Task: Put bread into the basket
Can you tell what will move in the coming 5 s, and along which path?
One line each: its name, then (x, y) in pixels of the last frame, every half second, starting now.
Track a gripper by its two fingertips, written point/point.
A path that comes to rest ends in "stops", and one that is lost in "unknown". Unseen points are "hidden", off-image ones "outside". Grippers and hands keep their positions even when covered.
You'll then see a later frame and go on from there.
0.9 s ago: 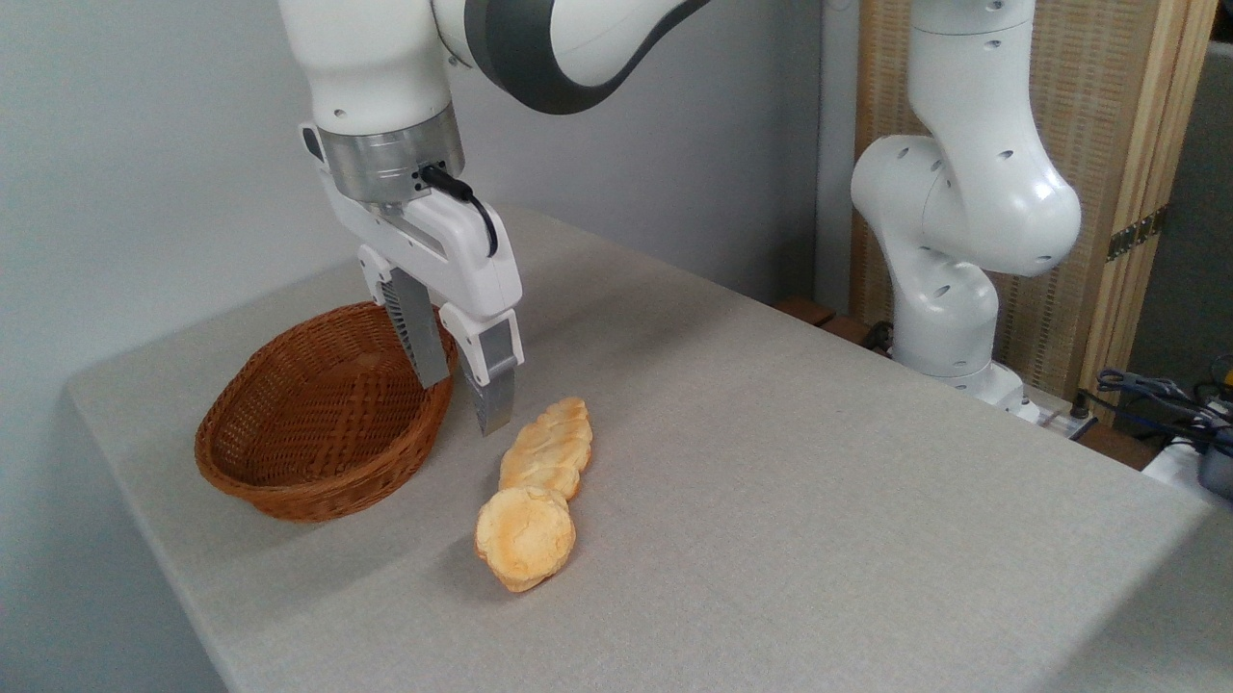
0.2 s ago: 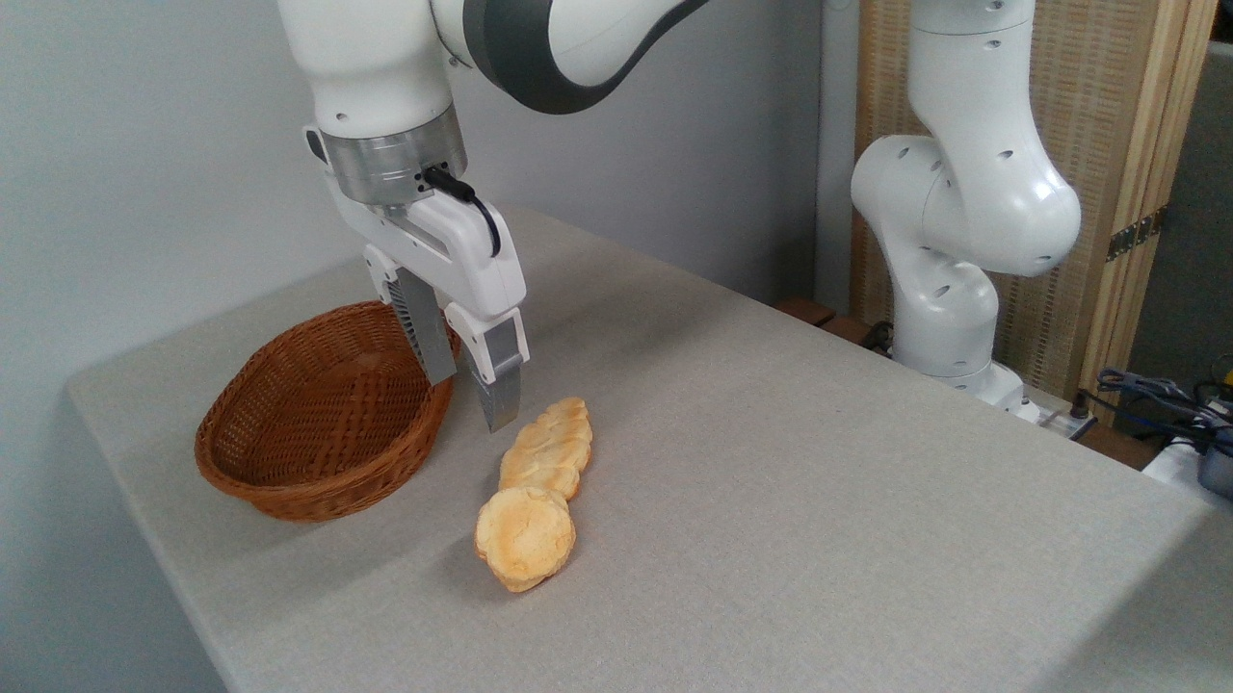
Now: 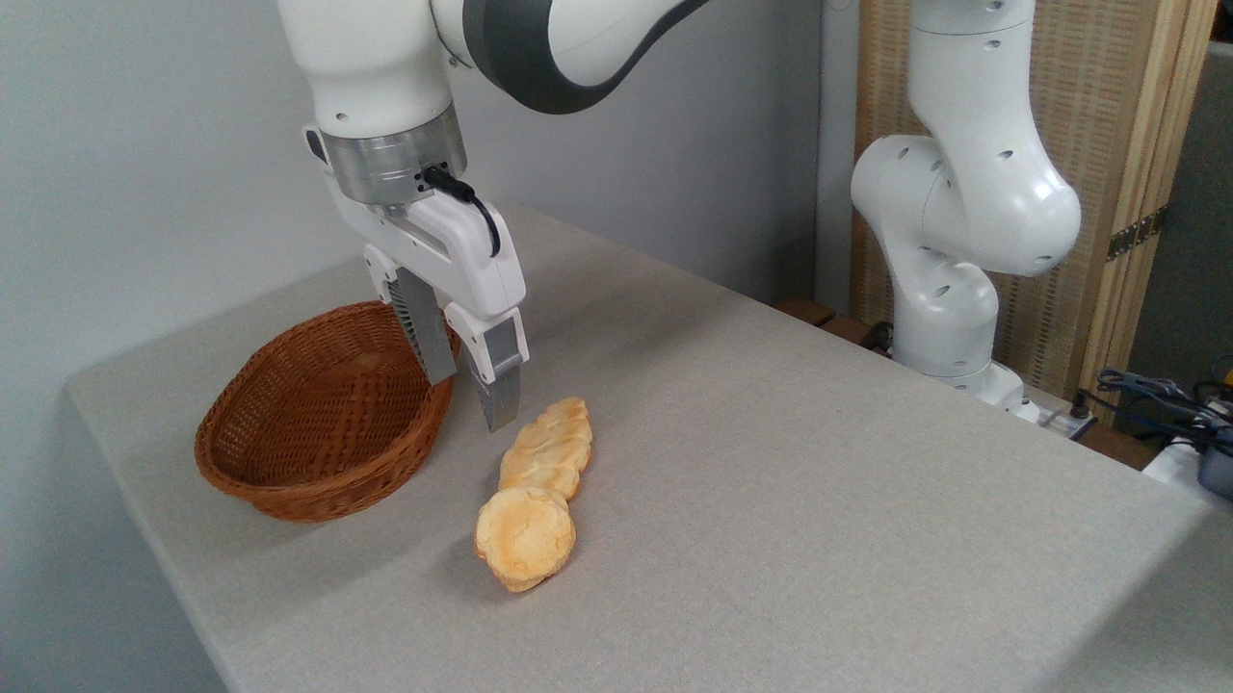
robot gripper: (441, 379)/(501, 425) (428, 370)/(487, 414) (430, 375)/(489, 422) (428, 386)/(488, 434) (428, 393)/(487, 441) (426, 393)/(487, 441) (422, 385)/(489, 431) (428, 433)/(495, 481) (474, 492)/(547, 545) (486, 512)/(558, 567) (485, 516)/(551, 569)

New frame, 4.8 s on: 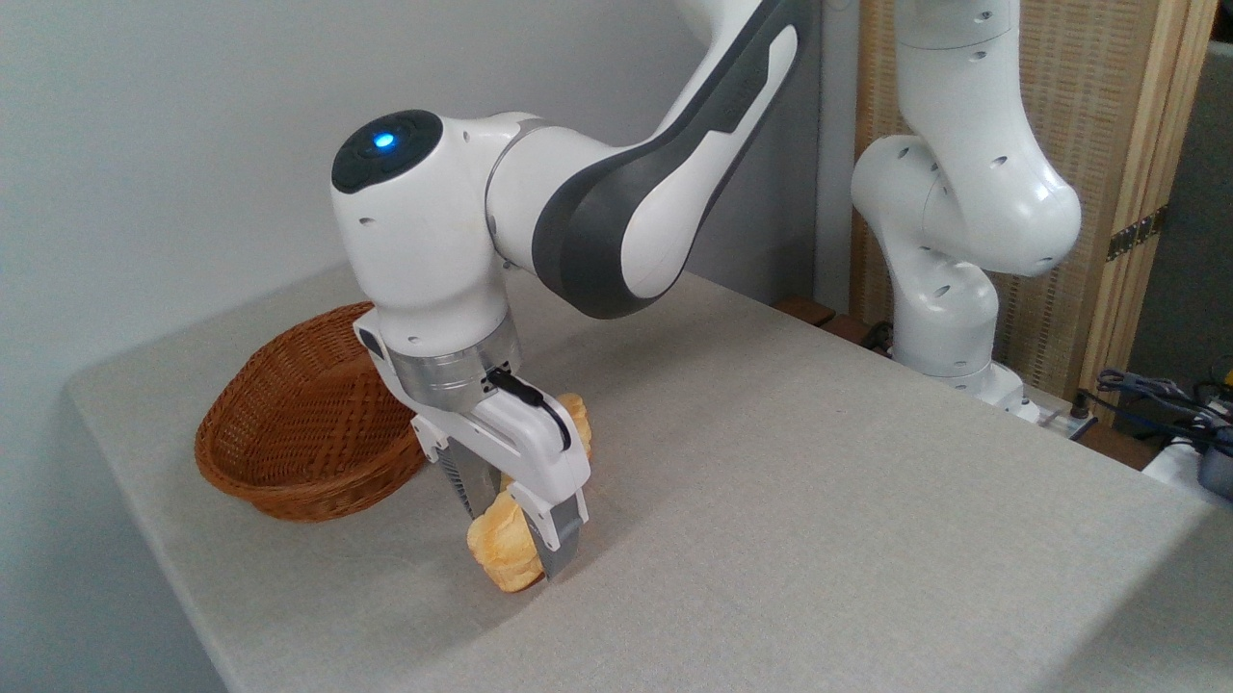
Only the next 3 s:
round bread pastry: (516, 537) (508, 536) (481, 517) (381, 427) (342, 396) (345, 404) (347, 410)
robot gripper: (487, 518)/(559, 574) (482, 512)/(541, 563) (458, 490)/(506, 537) (359, 401)/(403, 448) (317, 377)/(369, 423) (312, 397)/(379, 441) (308, 412)/(387, 456)

